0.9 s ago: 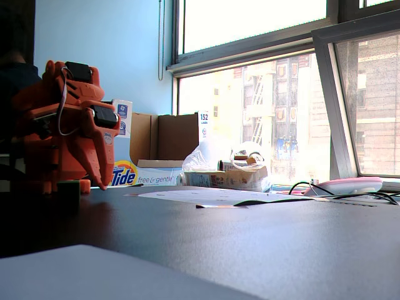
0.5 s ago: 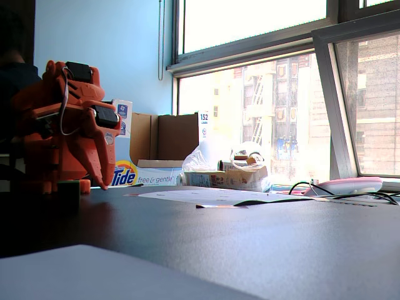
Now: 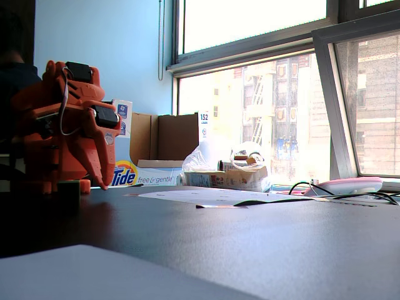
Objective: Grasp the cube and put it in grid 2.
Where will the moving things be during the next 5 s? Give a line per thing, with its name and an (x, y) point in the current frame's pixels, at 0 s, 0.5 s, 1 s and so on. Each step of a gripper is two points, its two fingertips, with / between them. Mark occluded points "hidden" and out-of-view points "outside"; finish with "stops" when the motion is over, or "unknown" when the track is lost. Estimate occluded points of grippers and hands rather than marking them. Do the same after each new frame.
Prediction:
green cube: (69, 193) (69, 193) (69, 193) (69, 193) (69, 193) (69, 193) (69, 192) (76, 169) (122, 163) (178, 164) (233, 164)
orange gripper: (105, 190)/(107, 186) (105, 190)/(107, 186) (105, 187)/(107, 183) (92, 159)/(98, 149) (74, 173)/(80, 167) (65, 185)/(71, 180) (64, 195)/(66, 196) (69, 176)/(72, 175) (115, 171)/(123, 169) (170, 172)/(183, 170) (225, 172)/(244, 170)

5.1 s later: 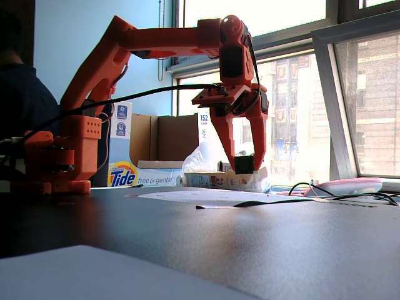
green cube: (244, 164) (248, 178) (252, 191) stops
orange gripper: (236, 172)/(256, 171) (239, 184)/(260, 184) (242, 197)/(264, 197) (238, 190)/(291, 186) (219, 82)/(267, 53) (111, 95)/(147, 67) (108, 142)/(141, 110) (104, 180)/(124, 161) (102, 189)/(107, 182) (102, 189)/(104, 184) (102, 189)/(104, 184)

